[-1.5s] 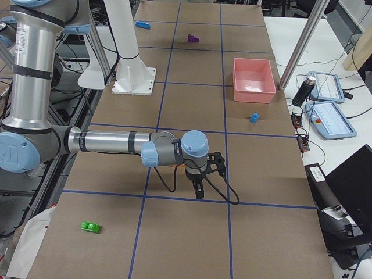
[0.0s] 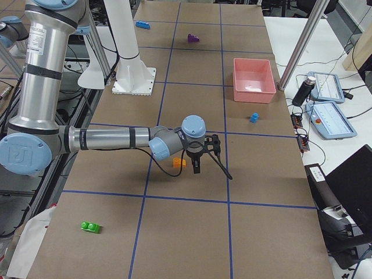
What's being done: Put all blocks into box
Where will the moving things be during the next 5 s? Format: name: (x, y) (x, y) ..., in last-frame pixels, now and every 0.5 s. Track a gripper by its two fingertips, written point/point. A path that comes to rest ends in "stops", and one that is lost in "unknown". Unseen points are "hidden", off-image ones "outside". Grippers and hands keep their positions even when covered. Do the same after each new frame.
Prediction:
orange block: (179, 163) (179, 163) (179, 163) (185, 157) (206, 137) (227, 116) (239, 104) (244, 98) (250, 92) (253, 89) (254, 90)
robot's left gripper: outside/(216, 4) (221, 0)/(216, 5) (221, 1)/(216, 5) (221, 1)/(216, 5) (221, 1)/(216, 5) (221, 1)/(216, 5) (221, 1)/(216, 5) (221, 1)/(216, 5) (221, 1)/(216, 6) (221, 2)/(218, 6) (215, 13)/(214, 17)
robot's right gripper: (196, 154)/(198, 171) (187, 153)/(188, 168) (180, 154)/(181, 168) (179, 159)/(179, 166) (187, 151)/(187, 156) (218, 124)/(219, 129) (249, 88)/(249, 92) (263, 72)/(262, 75) (258, 73)/(257, 77) (260, 69)/(259, 78) (263, 72)/(263, 82)

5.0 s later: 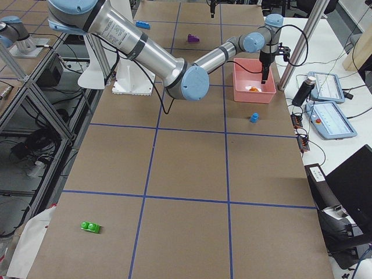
purple block: (193, 38) (193, 38) (193, 38) (193, 39) (202, 40) (222, 41) (241, 41) (250, 65) (250, 75) stops
robot's left gripper: (215, 15)/(213, 18) (199, 30)/(199, 35) (191, 36)/(193, 42) (190, 40)/(190, 44) (191, 41)/(191, 43) (210, 40)/(210, 41) (235, 45)/(236, 47) (247, 58)/(249, 61) (248, 59)/(250, 65) stops
robot's right gripper: (263, 73)/(263, 83) (256, 87)/(257, 99) (253, 95)/(255, 108) (253, 95)/(255, 108) (253, 99)/(255, 111) (255, 109)/(257, 122) (252, 112)/(256, 125) (255, 111)/(257, 123) (259, 109)/(258, 120) (258, 111)/(254, 121) (257, 115)/(255, 120)

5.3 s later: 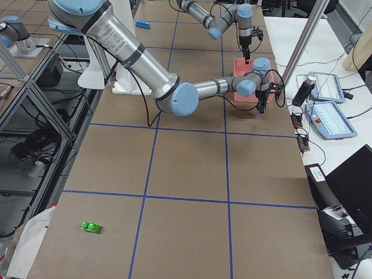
small blue block: (260, 109) (263, 97) (266, 85) (258, 84) (251, 83) (246, 82) stops
robot's left gripper: (246, 58)/(248, 64) (242, 50)/(241, 57) (237, 41)/(234, 47) (224, 33)/(221, 39) (207, 24)/(204, 30) (187, 15)/(184, 20) (173, 18)/(170, 22) (163, 17)/(159, 22) (157, 21)/(152, 26) (151, 24)/(145, 29) (149, 25)/(144, 29)
robot's right gripper: (263, 110)/(261, 114) (272, 92)/(270, 96) (263, 76)/(261, 80) (255, 73)/(252, 79) (253, 71)/(250, 80) (252, 75)/(250, 85) (249, 81)/(247, 90) (247, 82)/(246, 92) (245, 83)/(244, 93) stops

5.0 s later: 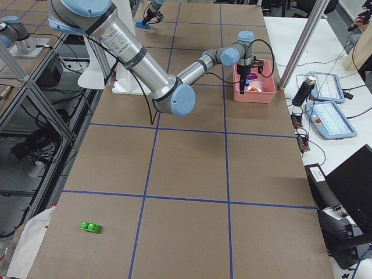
long blue block: (142, 25) (142, 25) (142, 25) (142, 25) (142, 24) (142, 22) (146, 23) (157, 29) (169, 35) (190, 41) (209, 46)
robot's left gripper: (149, 24)/(144, 29) (149, 25)/(143, 29) (149, 26)/(143, 30) (148, 26)/(143, 30) (148, 26)/(143, 30) (146, 28)/(144, 30) (146, 23)/(144, 25) (153, 26)/(151, 28) (171, 36)/(170, 37) (191, 43)/(190, 44) (212, 44)/(212, 46)
robot's right gripper: (243, 85)/(242, 94) (243, 85)/(242, 94) (243, 86)/(242, 95) (243, 86)/(242, 95) (242, 86)/(241, 95) (242, 85)/(241, 94) (244, 85)/(243, 94) (249, 86)/(248, 96) (249, 99)/(250, 111) (240, 119)/(242, 133) (228, 134)/(232, 150)

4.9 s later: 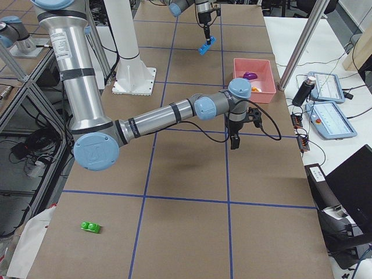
long blue block: (206, 45) (223, 46) (238, 51) (250, 60) (247, 67) (246, 71) stops
robot's left gripper: (208, 45)/(208, 46) (231, 45)/(232, 46) (249, 48)/(250, 51) (253, 53)/(254, 56) (248, 52)/(250, 59) (243, 51)/(243, 57) (240, 39)/(239, 44) (239, 25)/(235, 30) (237, 23)/(233, 28) stops
robot's right gripper: (231, 132)/(234, 147) (218, 144)/(222, 160) (211, 148)/(214, 164) (200, 150)/(203, 167) (184, 157)/(185, 175) (152, 176)/(151, 196) (125, 200)/(121, 220) (107, 213)/(100, 234) (99, 219)/(90, 240) (97, 217)/(90, 236) (93, 220)/(87, 236)

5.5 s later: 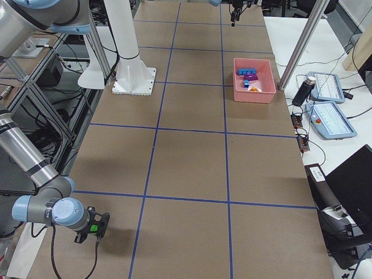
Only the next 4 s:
green block: (91, 227) (114, 220) (138, 213) (168, 196) (216, 156) (259, 118) (260, 93) (260, 75) (259, 81)
robot's left gripper: (237, 22)/(233, 27) (237, 22)/(233, 27) (233, 21)/(229, 26) (232, 21)/(228, 26) (232, 19)/(228, 25) (231, 13)/(227, 18) outside/(224, 4) outside/(222, 1) outside/(222, 1)
robot's right gripper: (92, 224)/(89, 232) (101, 223)/(99, 230) (131, 214)/(129, 221) (187, 198)/(186, 205) (245, 158)/(246, 164) (265, 113)/(266, 118) (266, 81)/(266, 85) (263, 63)/(263, 67) (260, 60)/(258, 67)

